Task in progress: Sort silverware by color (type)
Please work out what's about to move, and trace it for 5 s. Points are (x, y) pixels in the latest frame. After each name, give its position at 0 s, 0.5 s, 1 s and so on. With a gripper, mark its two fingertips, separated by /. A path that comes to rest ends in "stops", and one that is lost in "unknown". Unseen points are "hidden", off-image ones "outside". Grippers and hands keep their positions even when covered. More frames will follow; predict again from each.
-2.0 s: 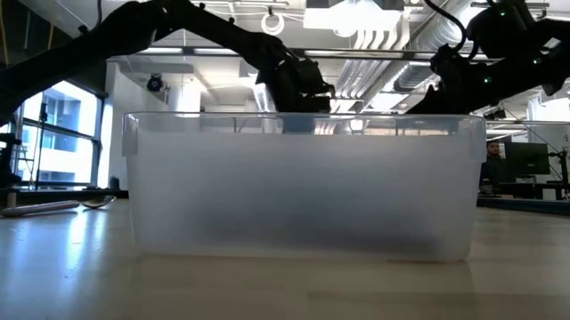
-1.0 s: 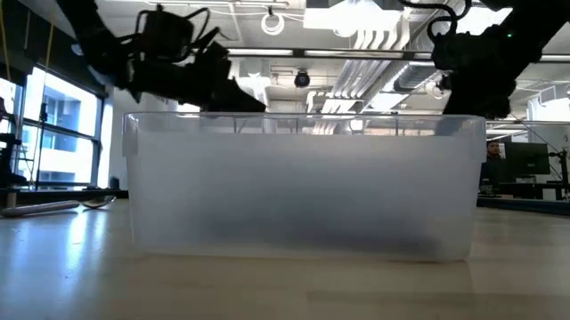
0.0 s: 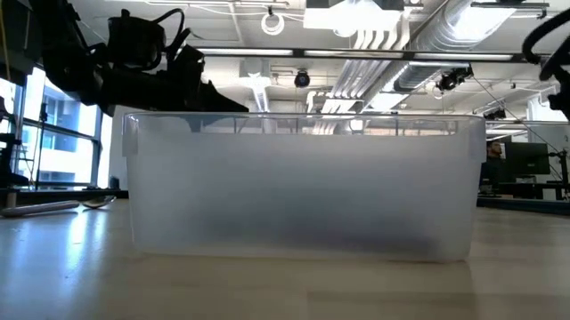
robot's left gripper: (250, 112)/(250, 112) (244, 108)/(244, 108) (232, 113)/(232, 113) (232, 113)/(232, 113) (232, 113)/(232, 113) (232, 114)/(232, 114) (232, 115)/(232, 115) (237, 128)/(237, 128) (213, 143)/(214, 142) (120, 158)/(126, 156) (54, 191)/(74, 195)
robot's right gripper: outside outside (553, 194)/(553, 194) (371, 115)/(371, 116) (311, 154)/(311, 154) (300, 168)/(300, 169) (294, 160)/(295, 160) (320, 108)/(320, 108) (386, 98)/(386, 98) (390, 95)/(390, 95) (390, 93)/(390, 93)

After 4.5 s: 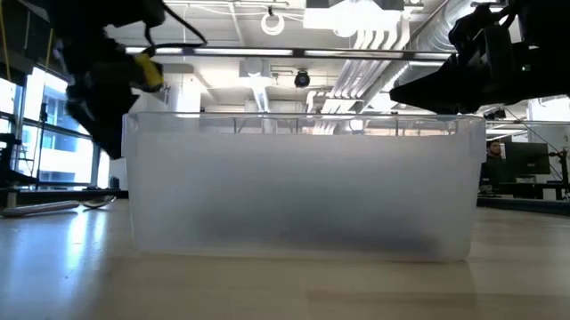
gray-handled spoon: (59, 207) (68, 202) (77, 196) (86, 195) (96, 199) (107, 203) (106, 204) (122, 174) (187, 91) (278, 83) (300, 96)
robot's left gripper: (120, 158)/(126, 156) (54, 191)/(74, 195) (71, 213)/(78, 215) (153, 156)/(153, 156) (145, 150)/(145, 151) (140, 192)/(141, 196) (135, 208)/(135, 210) (144, 188)/(144, 189) (214, 96)/(214, 96) (307, 83)/(307, 82) (336, 95)/(336, 95)
robot's right gripper: (390, 95)/(390, 95) (390, 93)/(390, 93) (405, 86)/(405, 86) (411, 83)/(411, 83) (411, 83)/(411, 83) (411, 83)/(411, 83) (411, 83)/(411, 83) (411, 83)/(411, 83) (411, 83)/(411, 83) (411, 87)/(411, 87) (411, 89)/(411, 89)

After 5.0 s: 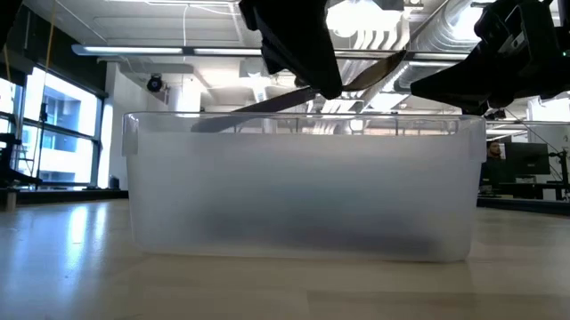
robot's left gripper: (336, 95)/(336, 95) (347, 94)/(347, 93) (337, 159)/(338, 159) (331, 152)/(333, 150) (335, 90)/(335, 89) (300, 106)/(300, 106) (240, 76)/(240, 76) (209, 99)/(209, 99) (190, 98)/(190, 98) (167, 101)/(167, 101) (154, 77)/(154, 77)
robot's right gripper: (411, 89)/(411, 89) (411, 89)/(411, 89) (412, 94)/(412, 94) (412, 95)/(412, 95) (403, 101)/(403, 101) (382, 117)/(382, 117) (379, 130)/(379, 130) (399, 114)/(399, 114) (404, 124)/(404, 124) (406, 128)/(406, 128) (414, 119)/(414, 119)

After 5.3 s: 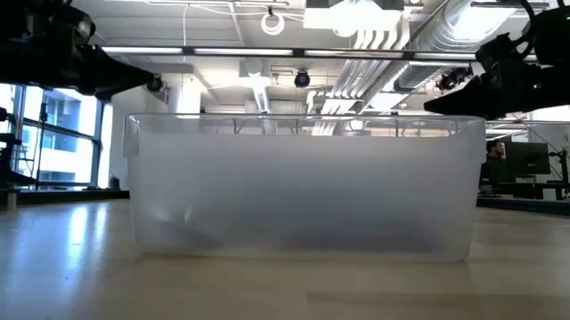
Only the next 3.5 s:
robot's left gripper: (154, 77)/(154, 77) (156, 87)/(156, 87) stops

